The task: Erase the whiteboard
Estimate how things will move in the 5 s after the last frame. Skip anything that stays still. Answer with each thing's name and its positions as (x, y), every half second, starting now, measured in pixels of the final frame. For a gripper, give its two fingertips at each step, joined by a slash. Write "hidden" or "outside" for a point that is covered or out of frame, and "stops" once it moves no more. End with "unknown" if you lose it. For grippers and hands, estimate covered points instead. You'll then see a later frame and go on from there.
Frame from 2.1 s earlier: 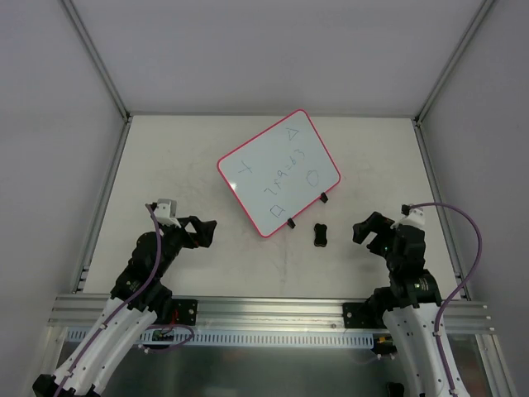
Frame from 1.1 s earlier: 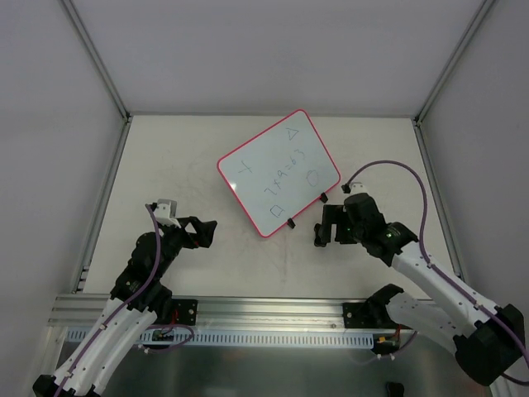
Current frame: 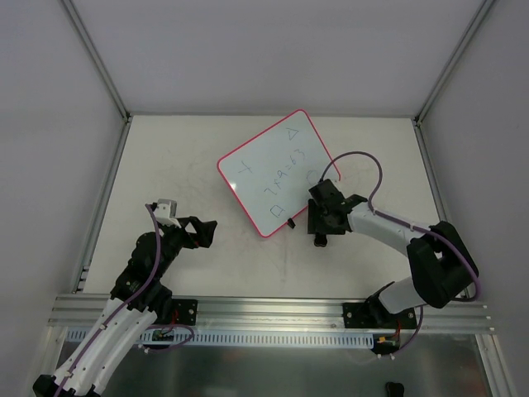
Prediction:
black bone-shaped eraser: (321, 235) (321, 235) (322, 235) (322, 235) (323, 236) (323, 236) (323, 236) (323, 236) (323, 235) (322, 234) (304, 214)
robot's right gripper: (311, 231)/(328, 232) (315, 233)/(323, 234) (312, 232)/(329, 234) (316, 234)/(327, 235) (316, 233)/(328, 234) (317, 234)/(329, 234) (317, 234)/(328, 234) (320, 234)/(325, 234) (317, 234)/(327, 235) (318, 233)/(325, 233) (313, 206)/(320, 205)

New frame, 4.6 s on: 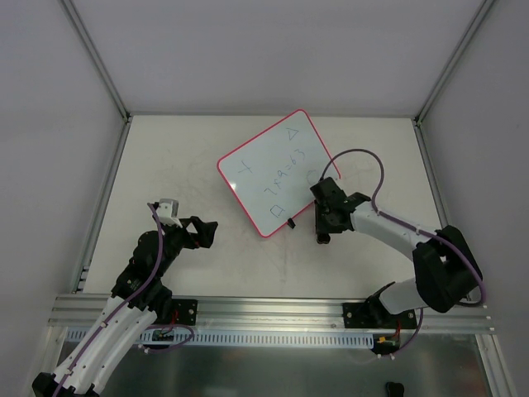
black bone-shaped eraser: (323, 232) (301, 211) (279, 190) (258, 170) (247, 170) (240, 171) (239, 170) (238, 172) (239, 172) (243, 167) (254, 159)
robot's left gripper: (192, 219)/(217, 222) (203, 213)/(225, 217) (221, 205)/(237, 209) (224, 198)/(236, 201) (230, 203)/(239, 203) (240, 197)/(247, 198) (243, 201)/(249, 201) (247, 201)/(248, 201) stops
robot's right gripper: (318, 230)/(325, 231) (311, 204)/(318, 203) (275, 181)/(280, 178) (256, 170)/(262, 167) (244, 170)/(249, 166) (240, 173)/(245, 168) (238, 171)/(243, 167) (238, 175)/(242, 171) (237, 173)/(242, 169) (238, 169)/(243, 166) (255, 158)/(260, 155)

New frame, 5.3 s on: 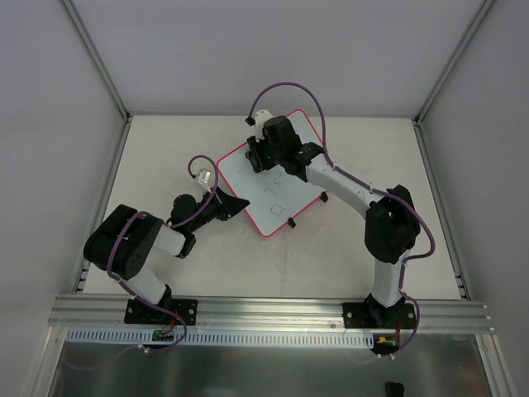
black bone-shaped eraser: (254, 161) (241, 175) (239, 181) (272, 168) (298, 158) (308, 153) (292, 167) (275, 182) (265, 192) (260, 199) (276, 192)
robot's right gripper: (251, 162)/(256, 159) (239, 177)/(244, 173) (239, 182)/(243, 178) (271, 167)/(276, 165) (296, 156)/(301, 155) (305, 151)/(311, 151) (293, 163)/(299, 161) (272, 184)/(277, 180) (261, 197)/(265, 193) (258, 201)/(262, 197) (275, 192)/(279, 189)

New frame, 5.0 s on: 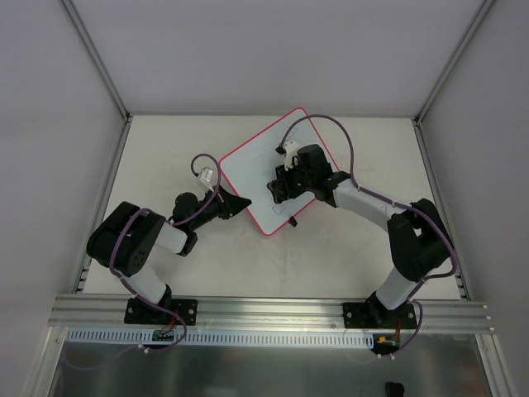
black bone-shaped eraser: (276, 192) (298, 180) (282, 166) (267, 164) (258, 163) (264, 154) (285, 137) (300, 126) (306, 124) (289, 130) (276, 138)
robot's right gripper: (275, 192)/(280, 189) (296, 180)/(301, 178) (284, 165)/(289, 163) (264, 163)/(269, 160) (256, 163)/(261, 160) (261, 154)/(266, 151) (285, 135)/(290, 133) (298, 125)/(304, 123) (303, 123)/(308, 122) (286, 129)/(291, 127) (274, 138)/(279, 135)

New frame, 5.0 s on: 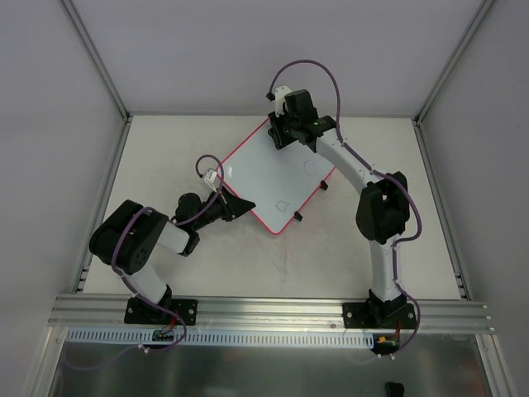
black bone-shaped eraser: (276, 138) (284, 136) (302, 128) (283, 131) (281, 127) (289, 130) (297, 132) (289, 133) (280, 140) (286, 161) (298, 165)
robot's right gripper: (274, 138)/(279, 135) (283, 135)/(288, 133) (299, 126)/(304, 125) (280, 129)/(285, 128) (279, 124)/(284, 122) (287, 128)/(293, 126) (293, 130)/(298, 129) (286, 132)/(291, 130) (276, 135)/(281, 133) (282, 163)/(287, 162) (295, 162)/(300, 163)

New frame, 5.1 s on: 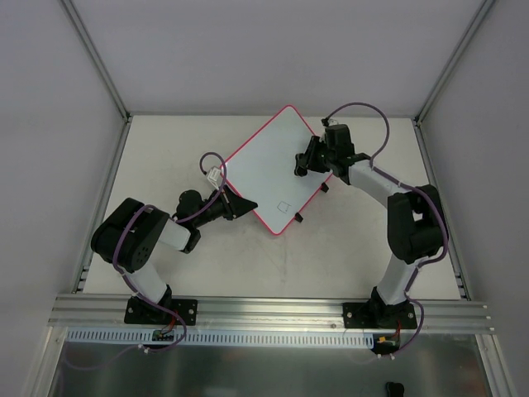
black bone-shaped eraser: (301, 165) (319, 175) (319, 174) (300, 160) (311, 165) (317, 172) (319, 172) (317, 160) (316, 162) (323, 168) (328, 175)
robot's right gripper: (299, 163)/(304, 164) (319, 173)/(323, 175) (318, 172)/(322, 174) (299, 158)/(304, 160) (310, 163)/(314, 166) (318, 171)/(322, 173) (319, 171)/(324, 174) (315, 155)/(319, 157) (313, 158)/(318, 160) (322, 166)/(326, 168) (320, 169)/(325, 171)

